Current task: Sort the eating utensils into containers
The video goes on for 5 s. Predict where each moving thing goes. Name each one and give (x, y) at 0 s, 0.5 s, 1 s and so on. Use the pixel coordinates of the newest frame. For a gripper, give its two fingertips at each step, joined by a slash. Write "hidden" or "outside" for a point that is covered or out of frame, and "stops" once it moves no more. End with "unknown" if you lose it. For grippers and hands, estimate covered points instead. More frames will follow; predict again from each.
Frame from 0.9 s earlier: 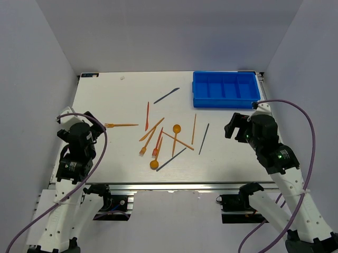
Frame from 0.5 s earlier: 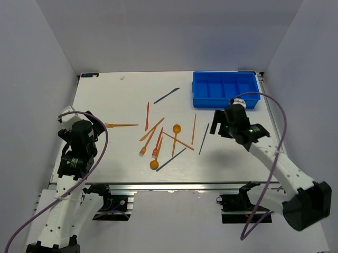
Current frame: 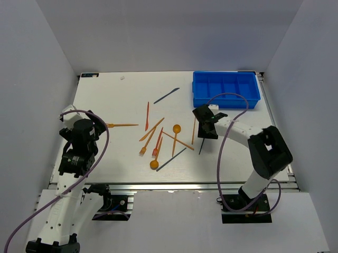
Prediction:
dark blue chopstick: (204, 139) (207, 137) (206, 113) (205, 87) (205, 81) (203, 83) (200, 89) (199, 91) (199, 91) (199, 91) hidden
orange chopstick: (194, 129) (194, 129) (194, 129) (194, 129) (194, 129) (194, 129) (194, 129) (194, 129) (194, 129) (192, 124) (189, 94)
robot's right gripper: (204, 136)/(212, 137) (208, 132)/(208, 132) (207, 116)/(207, 116) (203, 71)/(203, 71) (203, 75)/(203, 75) (202, 74)/(202, 74) (199, 78)/(209, 76) (188, 120)/(197, 119) (191, 135)/(197, 135) (193, 135)/(193, 135) (196, 91)/(196, 91)

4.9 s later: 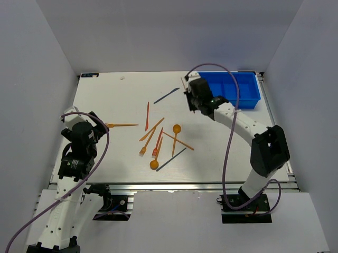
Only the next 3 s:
orange chopstick: (187, 95) (199, 81) (200, 84) (201, 86) (200, 89) stops
robot's right gripper: (192, 103)/(192, 103) (204, 79)/(204, 79) (204, 88)/(204, 88) (203, 87)/(210, 85) (199, 84)/(207, 82) (178, 133)/(183, 130) (179, 146)/(182, 144)

